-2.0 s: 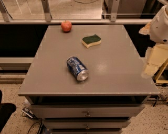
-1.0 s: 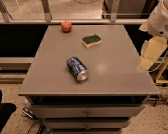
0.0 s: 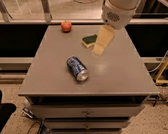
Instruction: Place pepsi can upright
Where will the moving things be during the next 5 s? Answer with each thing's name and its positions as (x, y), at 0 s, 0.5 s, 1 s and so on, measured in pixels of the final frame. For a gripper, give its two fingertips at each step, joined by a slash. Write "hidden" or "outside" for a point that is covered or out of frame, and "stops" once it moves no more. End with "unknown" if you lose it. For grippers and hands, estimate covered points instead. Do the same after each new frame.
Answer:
robot gripper with beige fingers: (96, 56)/(118, 26) (81, 65)/(113, 36) (73, 67)/(110, 40) (68, 66)/(106, 41) (62, 68)/(99, 46) (61, 70)/(98, 51) (61, 71)/(98, 57) (59, 74)/(96, 59) (59, 77)/(94, 62) (67, 78)/(89, 67) (71, 77)/(87, 68)

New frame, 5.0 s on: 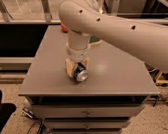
blue pepsi can: (77, 69) (76, 69) (75, 70) (78, 64) (81, 59) (78, 59) (78, 54) (74, 48) (75, 50) (75, 55) (77, 60)
robot gripper with beige fingers: (71, 77)/(87, 68) (71, 77)/(86, 68) (70, 78)/(85, 69) (72, 71)/(86, 63) (73, 66)/(85, 57) (70, 65)/(79, 56) (69, 58)/(77, 50) (66, 52)/(73, 44) (67, 56)/(74, 46) (69, 62)/(75, 50) (70, 66)/(75, 55)

